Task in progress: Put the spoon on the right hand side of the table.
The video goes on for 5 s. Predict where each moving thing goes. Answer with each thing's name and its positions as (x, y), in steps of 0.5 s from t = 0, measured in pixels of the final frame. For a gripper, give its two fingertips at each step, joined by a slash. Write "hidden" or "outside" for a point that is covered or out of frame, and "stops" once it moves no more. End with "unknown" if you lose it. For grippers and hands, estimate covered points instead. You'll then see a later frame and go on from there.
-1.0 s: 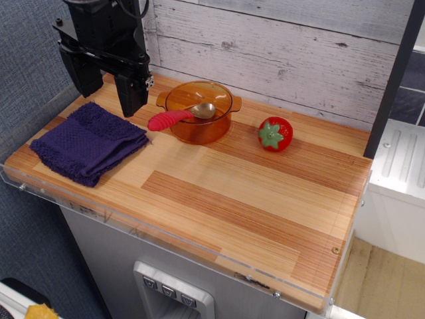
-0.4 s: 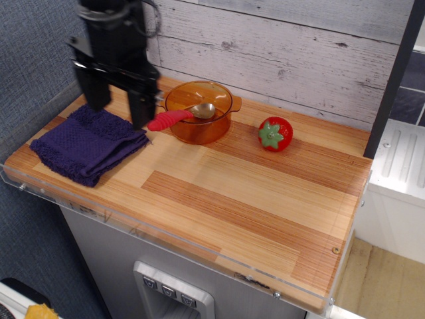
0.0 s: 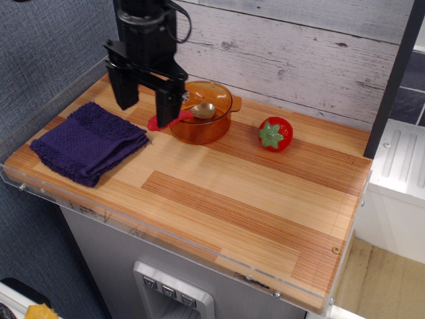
red-handled metal spoon: (181, 117) (181, 117) (181, 118) (182, 103) (178, 87) (197, 106) (267, 152) (291, 189) (303, 201) (307, 204) (307, 204)
black robot gripper: (127, 106)/(165, 125) (140, 119)/(176, 137) (152, 122)/(175, 135) (152, 109)/(175, 121) (145, 94)/(169, 107) (161, 117)/(186, 132) (226, 167)/(254, 187) (252, 206)/(278, 225) (265, 223)/(289, 241) (262, 225)/(297, 255) (249, 203)/(290, 238)

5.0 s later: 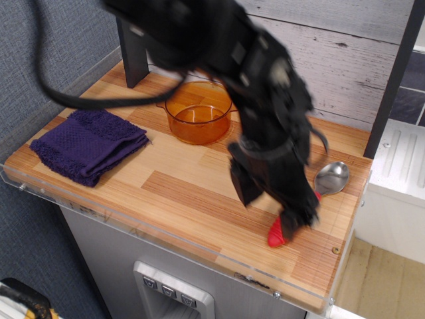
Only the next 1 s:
black robot gripper: (249, 203)/(290, 238) (208, 179)/(248, 214) (165, 163)/(205, 199)

